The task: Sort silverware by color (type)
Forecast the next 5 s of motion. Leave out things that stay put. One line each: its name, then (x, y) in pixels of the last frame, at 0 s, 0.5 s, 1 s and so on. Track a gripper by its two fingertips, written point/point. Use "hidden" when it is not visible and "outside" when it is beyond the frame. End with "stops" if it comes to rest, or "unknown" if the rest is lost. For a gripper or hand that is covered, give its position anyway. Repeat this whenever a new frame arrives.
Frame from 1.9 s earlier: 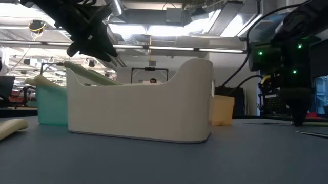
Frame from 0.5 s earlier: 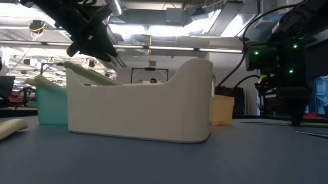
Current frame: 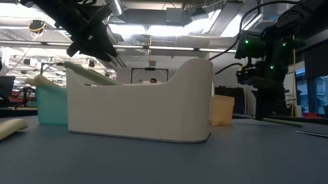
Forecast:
green-handled knife: (266, 120) (254, 116) (238, 107) (228, 102) hidden (190, 41) (188, 35) (188, 33) stops
robot's left gripper: (111, 60)/(116, 56) (111, 60)/(116, 56) (111, 60)/(117, 56) (111, 60)/(117, 56) (117, 55)/(122, 50) (129, 41)/(133, 35) (154, 30)/(159, 25) (171, 38)/(176, 34) (182, 37)/(188, 34) (182, 39)/(188, 35) (181, 40)/(187, 37)
robot's right gripper: (258, 119)/(259, 119) (246, 114)/(247, 114) (229, 104)/(230, 104) (219, 95)/(220, 95) (205, 73)/(206, 74) (188, 40)/(189, 41) (188, 37)/(189, 38) (188, 34)/(189, 35) stops

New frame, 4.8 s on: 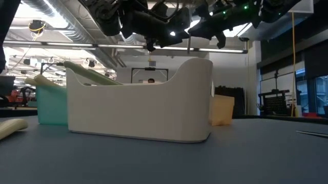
green-handled knife: (190, 31) (187, 31) (184, 30) (183, 29) (183, 29) (182, 28) (182, 28) (183, 28) (185, 25) (170, 20) (130, 16)
robot's left gripper: (182, 40)/(188, 36) (183, 40)/(189, 36) (181, 41)/(187, 39) (180, 44)/(186, 42) (182, 44)/(184, 43) (182, 43)/(183, 43) (182, 43)/(183, 43) (183, 43)/(184, 43) (183, 43)/(184, 43) (181, 36)/(181, 36) (114, 29)/(114, 27)
robot's right gripper: (189, 33)/(190, 34) (185, 33)/(186, 34) (182, 32)/(183, 34) (181, 32)/(182, 33) (181, 32)/(182, 33) (181, 32)/(182, 33) (180, 31)/(181, 32) (180, 30)/(183, 35) (195, 26)/(199, 31) (213, 31)/(217, 35) (215, 34)/(218, 38)

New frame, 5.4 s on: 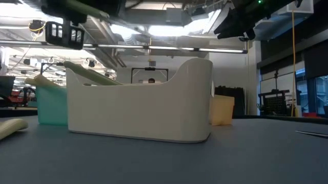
green-handled knife: (97, 14) (101, 33) (105, 51) (103, 58) (100, 58) (97, 57) (90, 70) (88, 75) stops
green-handled utensil: (102, 80) (102, 80) (102, 80) (102, 80) (102, 80) (101, 79) (93, 82) (90, 82) stops
robot's left gripper: (54, 4)/outside (76, 37)/(78, 33) (93, 53)/(96, 50) (95, 61)/(103, 52) (94, 55)/(105, 43) (80, 43)/(94, 33) (69, 28)/(83, 20) (16, 31)/(32, 25) outside outside outside

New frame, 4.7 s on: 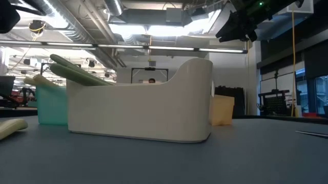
blue knife: hidden hidden hidden hidden (9, 124) (10, 126) (11, 127) (14, 88) (18, 59) (31, 30) (78, 6)
yellow-handled utensil: (9, 128) (9, 128) (9, 128) (9, 128) (9, 128) (11, 128) (15, 128) (27, 132) stops
robot's left gripper: outside outside outside outside outside outside outside outside outside outside (93, 23)/(96, 21)
robot's right gripper: (216, 37)/(219, 41) (216, 37)/(219, 41) (216, 37)/(219, 41) (216, 37)/(219, 41) (216, 37)/(219, 41) (216, 37)/(219, 41) (216, 37)/(219, 41) (216, 37)/(219, 41) (217, 37)/(220, 41) (217, 38)/(220, 42) (214, 30)/(216, 35)

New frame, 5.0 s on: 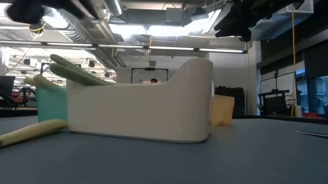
blue knife: (78, 6) (123, 12) (144, 20) (149, 31) (153, 35) (158, 35) (167, 35) (168, 35) (169, 36) stops
robot's left gripper: (93, 23)/(96, 21) (136, 30)/(137, 28) (147, 31)/(148, 30) (151, 45)/(153, 44) (157, 47)/(159, 46) (159, 44)/(161, 42) (169, 43)/(171, 42) (171, 42)/(172, 40) (170, 42)/(172, 40) (170, 42)/(172, 40) (169, 45)/(175, 40)
robot's right gripper: (214, 30)/(216, 35) (198, 19)/(199, 26) (173, 13)/(173, 20) (164, 22)/(164, 29) (160, 30)/(161, 37) (160, 33)/(163, 40) (159, 30)/(161, 37) (159, 31)/(161, 38) (160, 34)/(160, 35) stops

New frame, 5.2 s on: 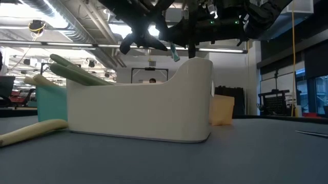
blue knife: (170, 39) (175, 56) (184, 78) hidden hidden hidden hidden hidden hidden hidden hidden
robot's left gripper: (167, 48)/(174, 42) (163, 52)/(170, 46) (147, 53)/(152, 49) (147, 54)/(152, 50) (147, 54)/(153, 50) (147, 54)/(153, 50) (147, 54)/(153, 50) (147, 49)/(153, 43) (124, 35)/(130, 24) (57, 17)/(71, 6) outside/(22, 5)
robot's right gripper: (160, 35)/(160, 35) (166, 51)/(166, 52) (183, 86)/(183, 86) (185, 107)/(185, 108) (184, 111)/(184, 112) (184, 111)/(184, 113) (184, 111)/(185, 113) (183, 109)/(184, 111) (181, 101)/(182, 103) (180, 77)/(180, 79) (180, 70)/(181, 72)

